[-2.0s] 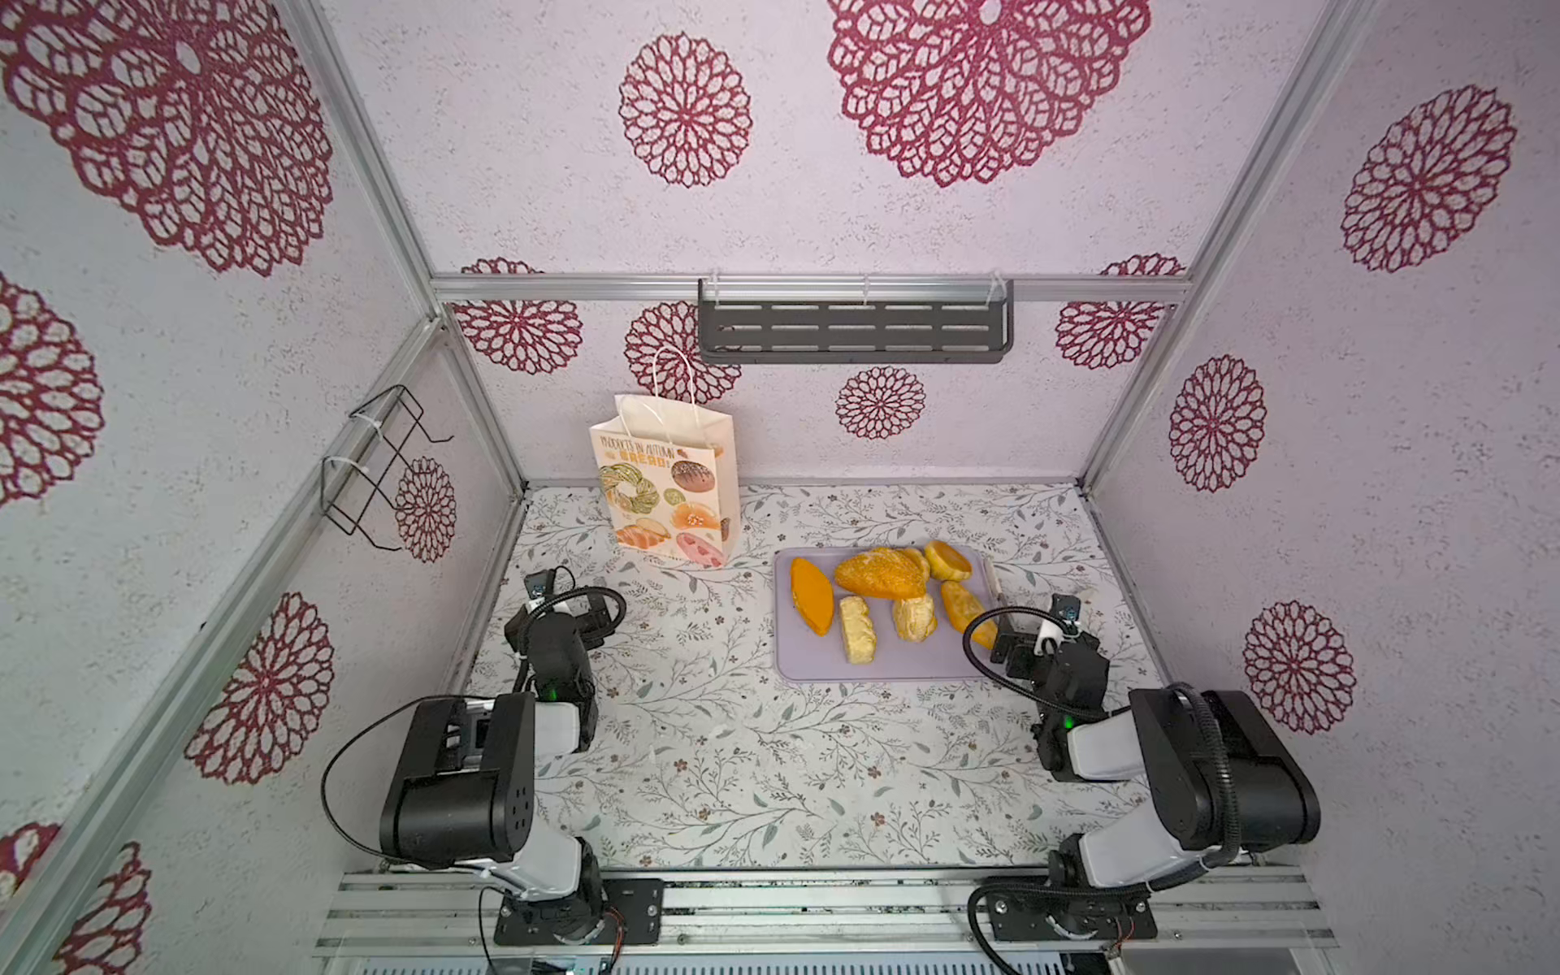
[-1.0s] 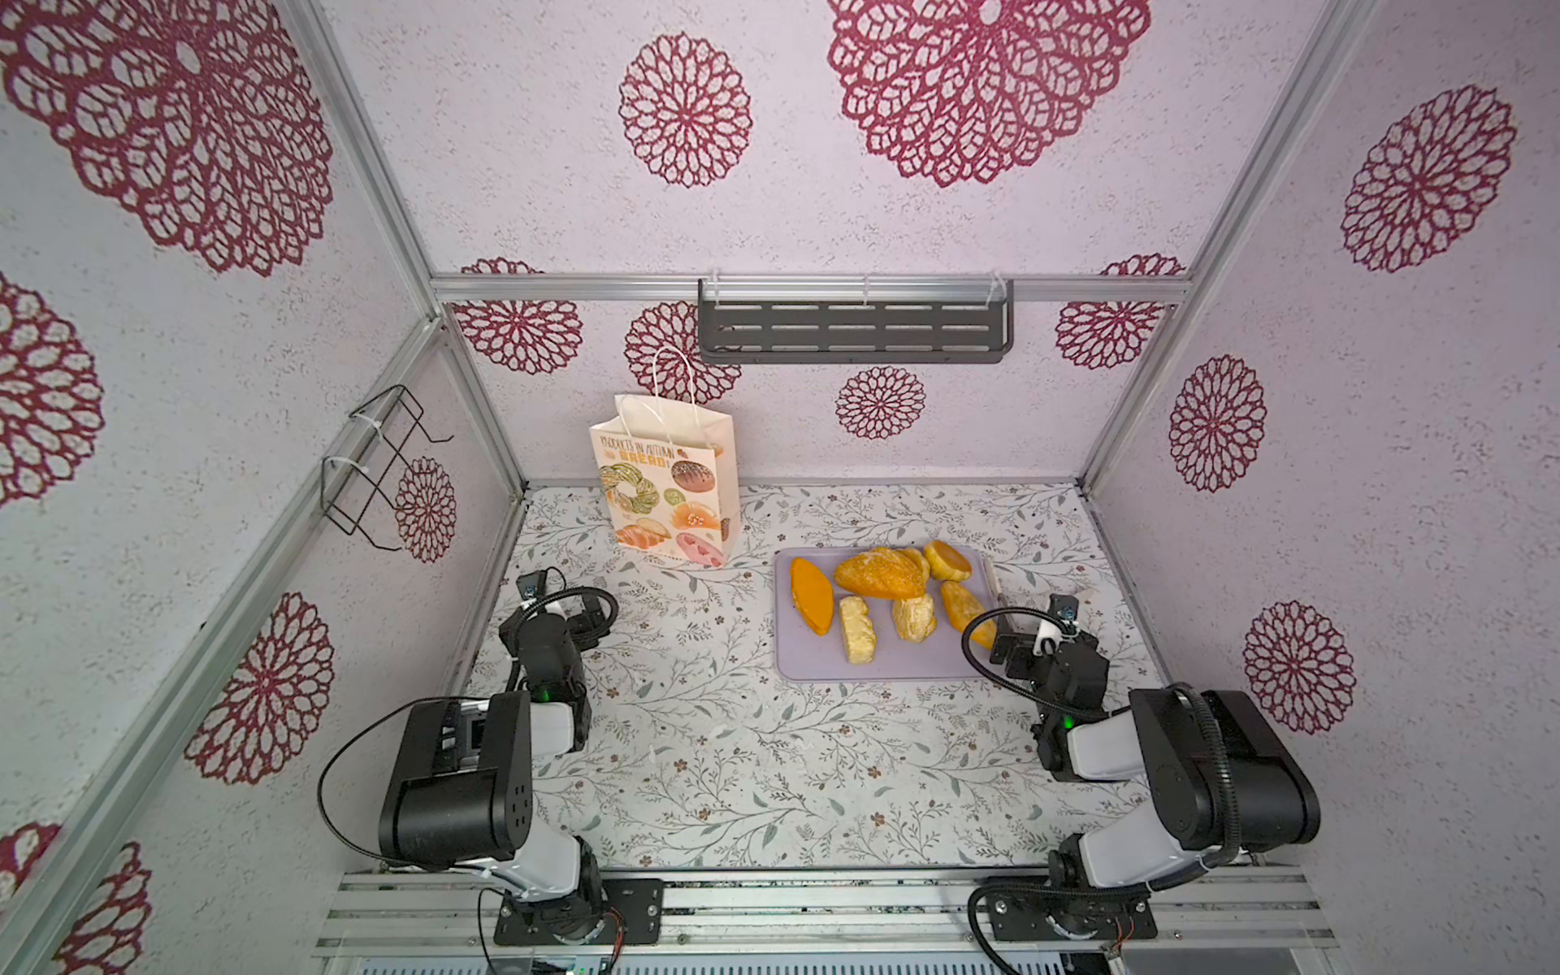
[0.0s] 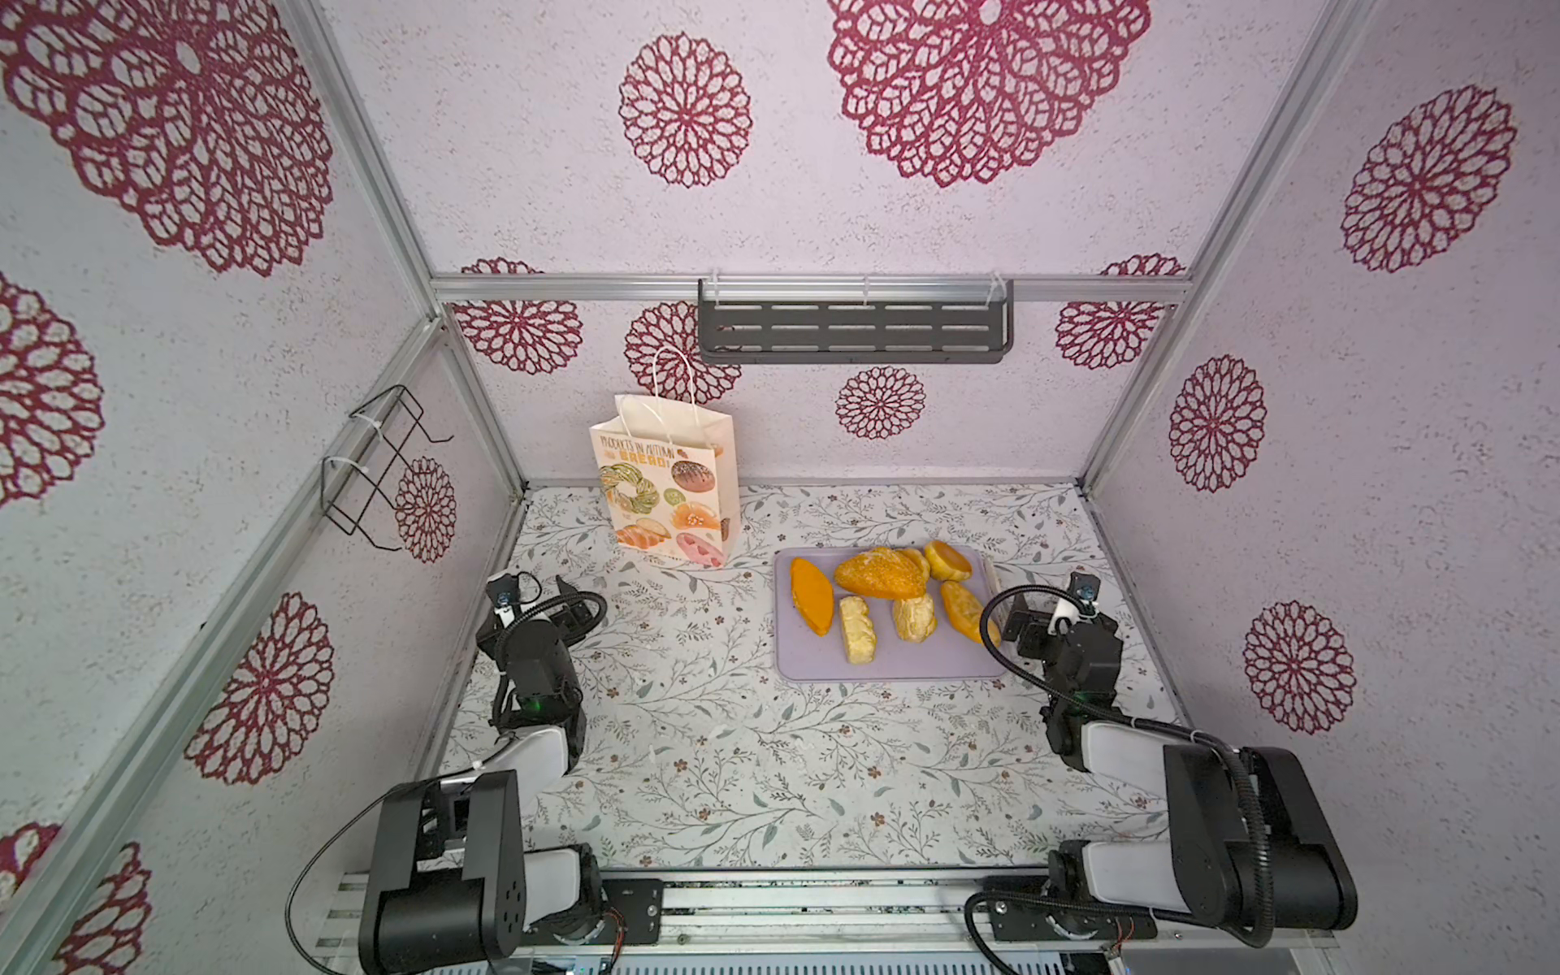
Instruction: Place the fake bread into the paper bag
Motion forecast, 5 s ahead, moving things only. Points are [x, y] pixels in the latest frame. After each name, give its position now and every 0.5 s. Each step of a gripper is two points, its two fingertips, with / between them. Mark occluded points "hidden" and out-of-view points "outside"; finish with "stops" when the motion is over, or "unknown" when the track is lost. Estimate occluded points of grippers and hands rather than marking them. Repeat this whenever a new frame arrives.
robot's left gripper: [498, 611]/[557, 582] [483, 577]/[543, 543] [459, 459]/[529, 430] [494, 400]/[556, 378] [537, 411]/[585, 388] [567, 416]/[608, 395] [587, 417]/[631, 401] [575, 420]/[618, 403] [560, 404]/[600, 364] [621, 430]/[651, 385] [639, 407]/[657, 373]

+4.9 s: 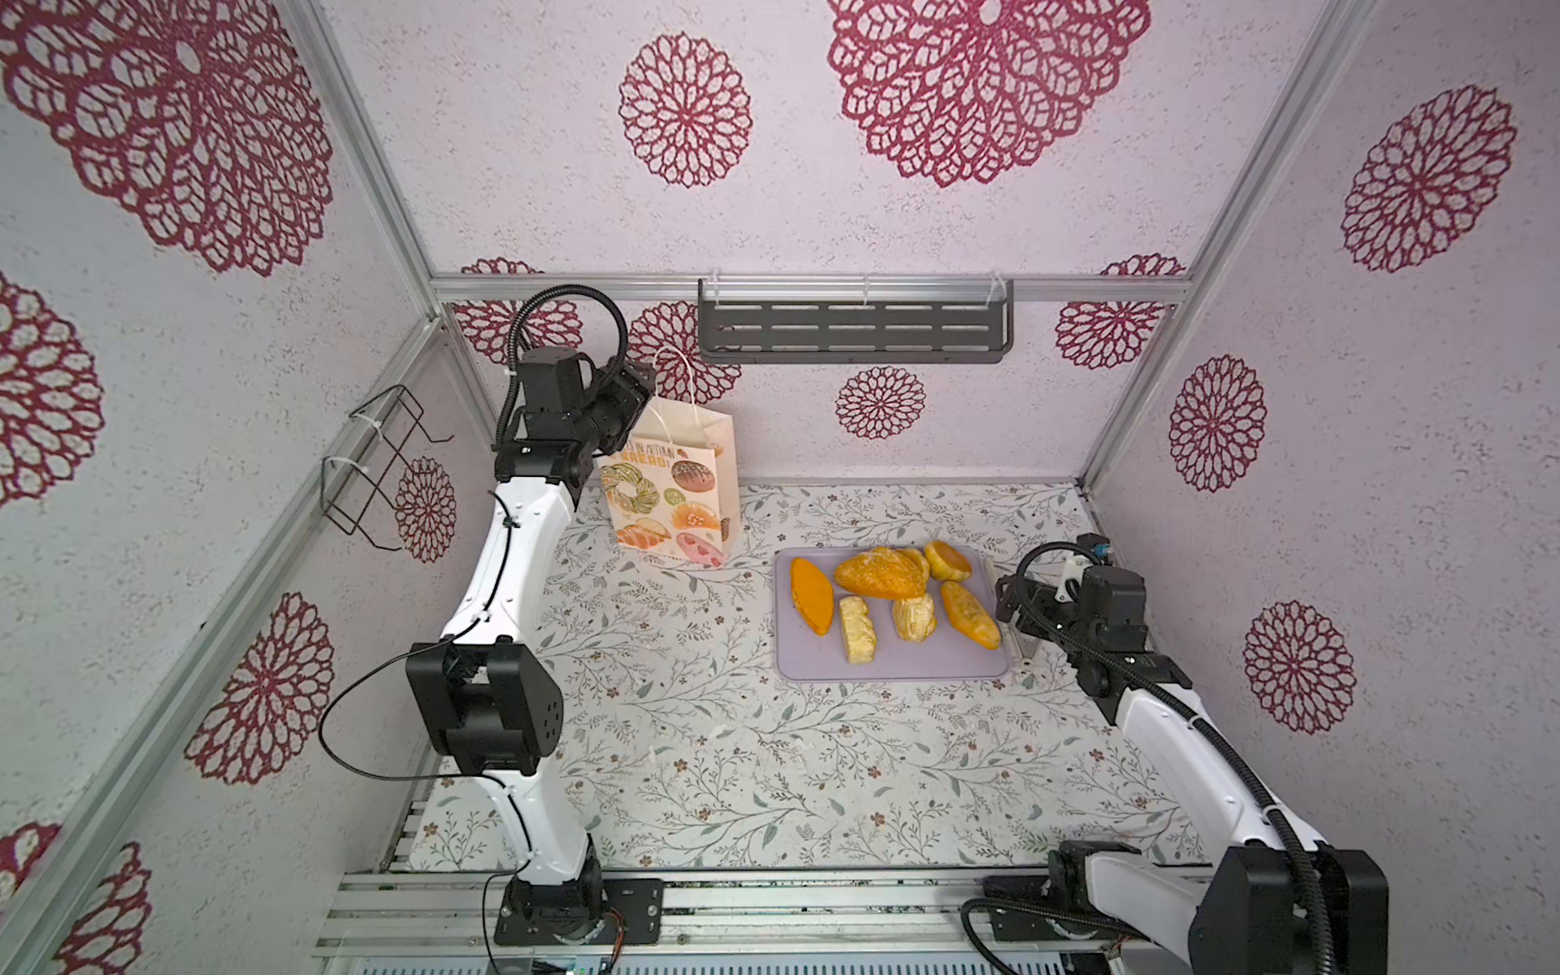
printed paper bag: [668, 480] [668, 480] [671, 491] [677, 510] [683, 529] [678, 553] [691, 564] stops
robot's left gripper: [632, 405]/[651, 369] [647, 401]/[652, 391] [664, 407]/[665, 406] [667, 426]/[667, 426] [678, 434]/[678, 434] [693, 460]/[693, 460] [720, 485]/[720, 485] [708, 523]/[730, 497] [647, 526]/[684, 476] [465, 546]/[515, 479] [554, 562]/[597, 509]

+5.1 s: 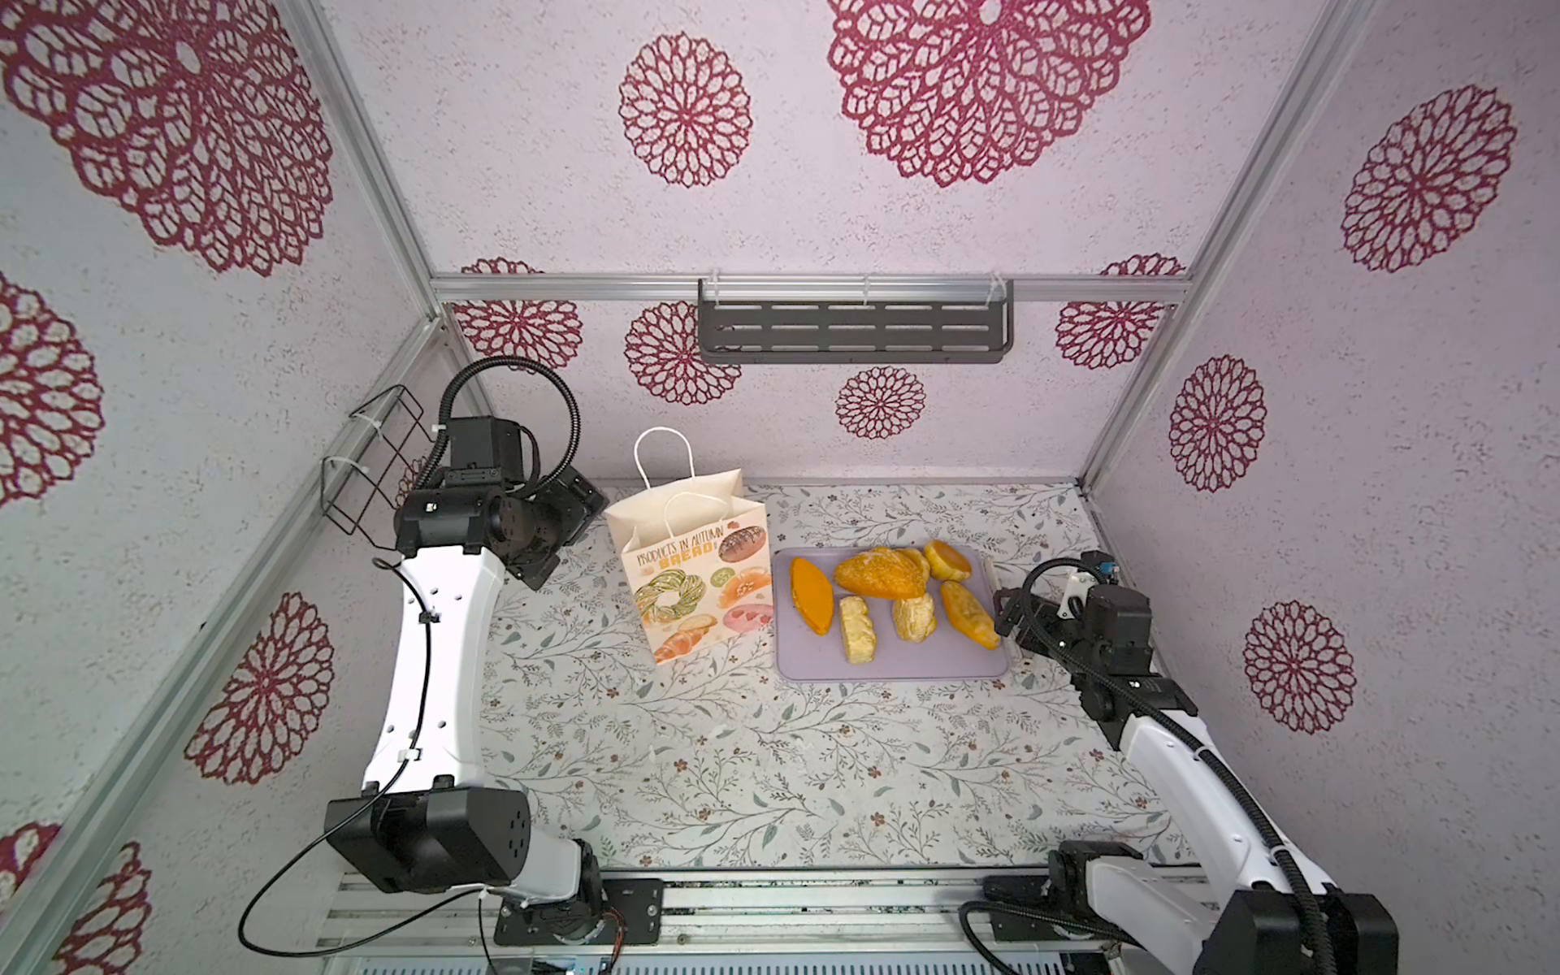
robot's left gripper: [558, 556]/[600, 503] [588, 530]/[638, 487] [616, 532]/[652, 508] [627, 528]/[631, 526] [630, 518]/[630, 518] [622, 504]/[622, 504] [637, 497]/[637, 497] stops
robot's right gripper: [996, 596]/[1051, 617] [996, 596]/[1051, 617] [996, 596]/[1052, 617] [996, 596]/[1052, 617] [998, 602]/[1054, 624] [1018, 590]/[1078, 616] [1030, 587]/[1094, 615] [1013, 600]/[1078, 616] [1002, 616]/[1065, 626] stops

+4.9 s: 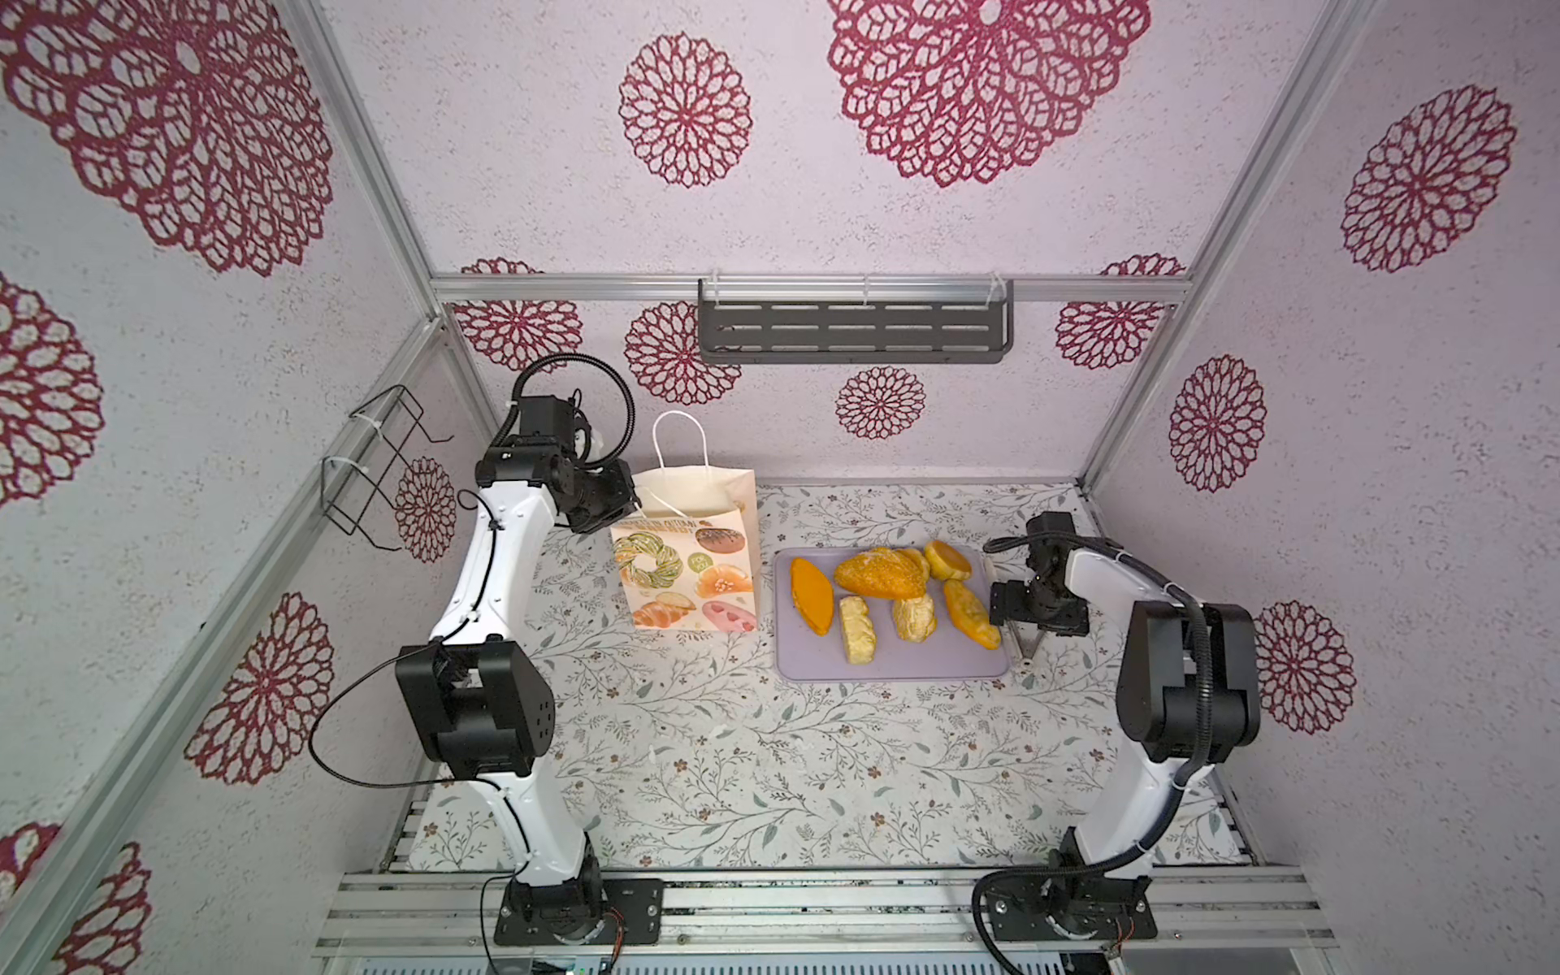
robot's right gripper: [1000, 621]/[1060, 629] [1003, 618]/[1058, 626] [1007, 620]/[1051, 627] [1017, 604]/[1042, 609] [1019, 605]/[1039, 611] [1005, 601]/[1026, 608] [978, 631]/[1000, 635] stops

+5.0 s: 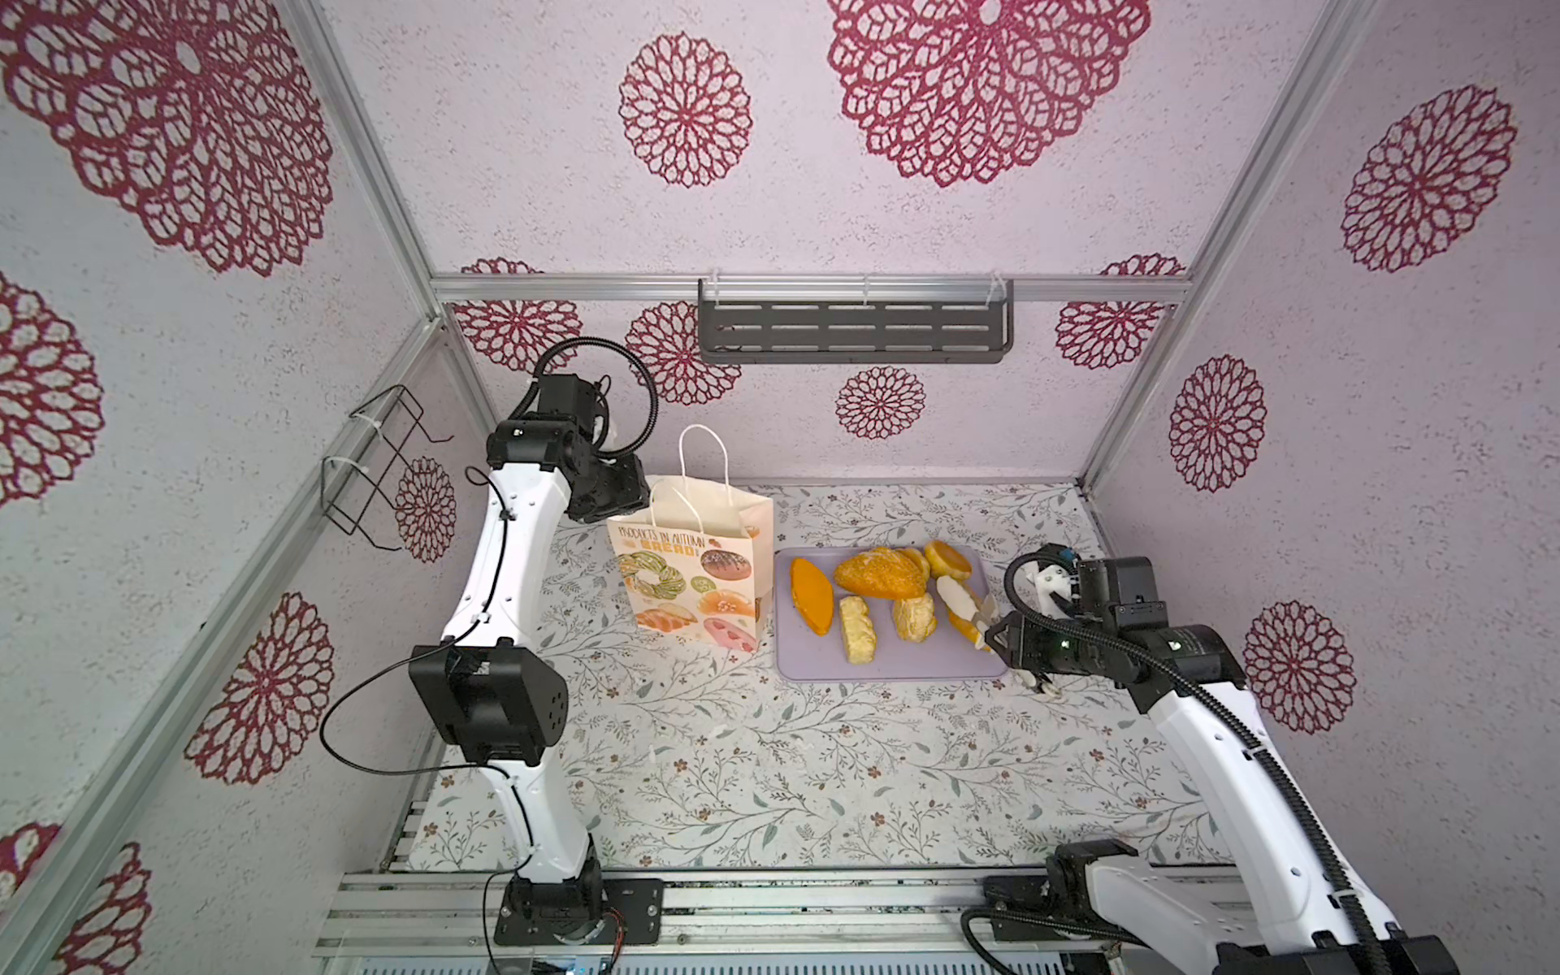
pale yellow bread slice: [914, 617] [914, 617] [914, 617] [914, 617] [914, 617] [917, 615] [926, 607] [934, 598] [935, 586] [931, 561] [927, 536]
white-tipped tongs: [994, 624] [994, 626] [981, 656] [967, 646] [954, 639] [955, 636] [961, 633] [967, 630] [969, 622] [966, 602] [963, 582]
robot's left gripper: [624, 507]/[651, 498] [628, 508]/[630, 508] stops
robot's right gripper: [986, 638]/[1010, 641] [988, 640]/[1012, 643] [974, 671]/[997, 676] [959, 667]/[984, 671] [942, 650]/[965, 652] [949, 649]/[964, 650] [954, 652]/[968, 653] [964, 642]/[978, 644] [966, 636]/[980, 639] [968, 622]/[981, 625] [960, 595]/[972, 599]

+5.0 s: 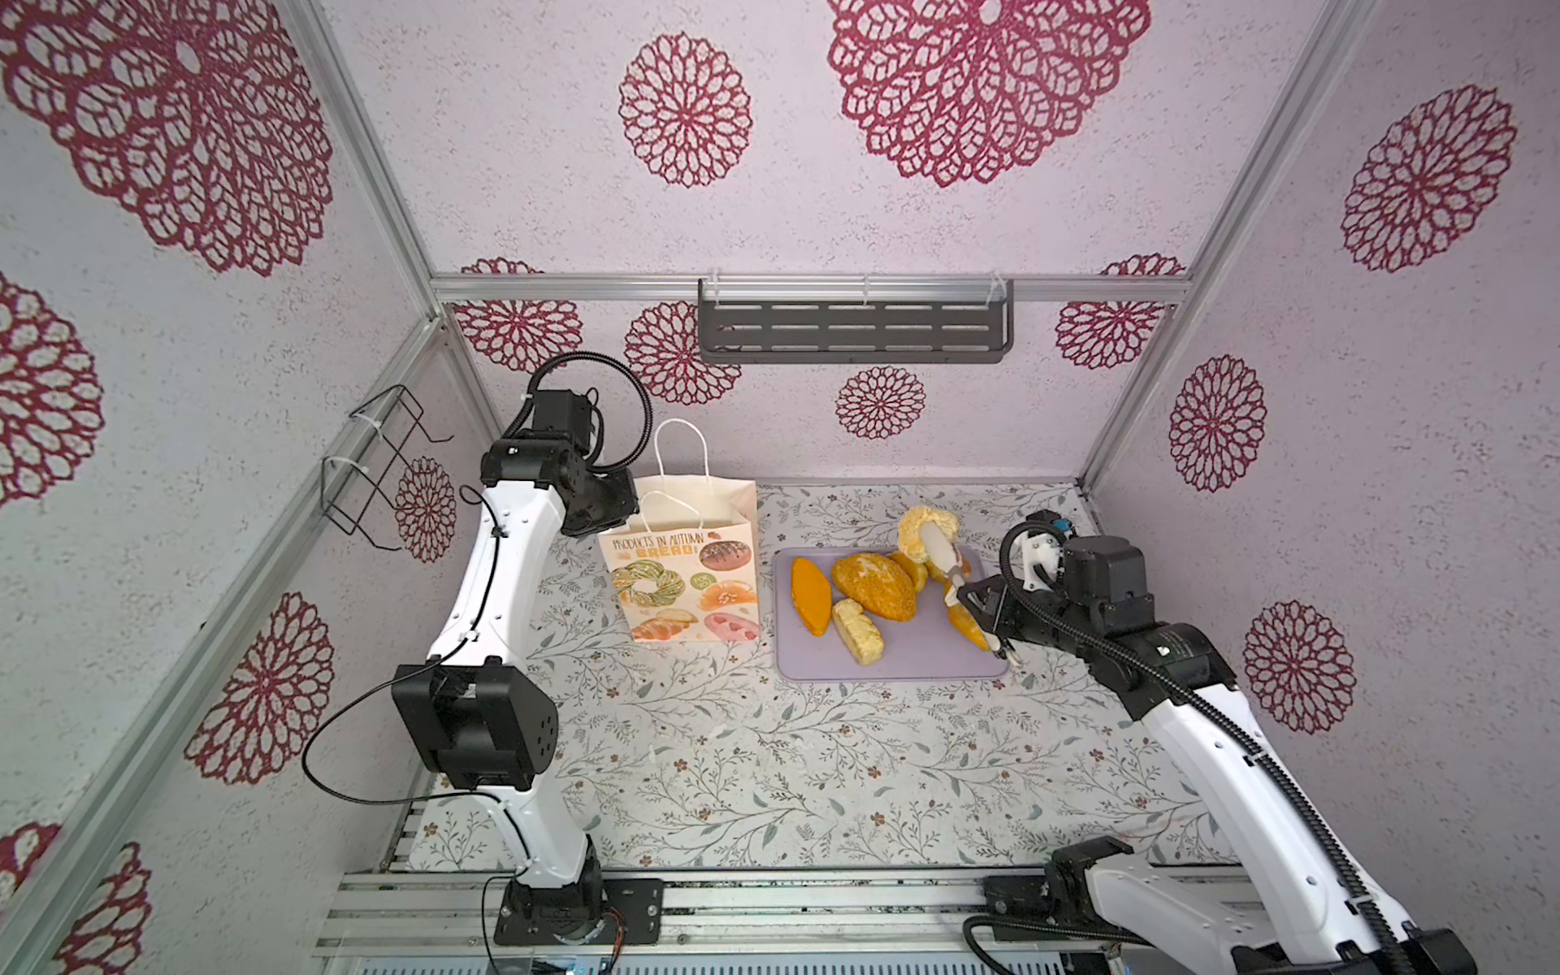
pale yellow bread slice: [926, 534] [889, 493] [821, 466] [767, 459] [717, 461] [698, 479] [688, 489] [687, 502] [675, 524] hidden hidden
white-tipped tongs: [963, 580] [931, 544] [875, 519] [819, 510] [773, 514] [754, 526] [741, 531] [743, 538] [739, 536] [745, 532] [790, 524]
robot's right gripper: [959, 593]/[972, 597] [932, 556]/[944, 558] [868, 531]/[881, 531] [818, 519]/[832, 518] [775, 526]/[788, 523] [752, 540]/[766, 536] [740, 545]/[754, 541] [741, 557]/[755, 552] [739, 557]/[761, 549] [741, 553]/[767, 544] [788, 545]/[816, 535]

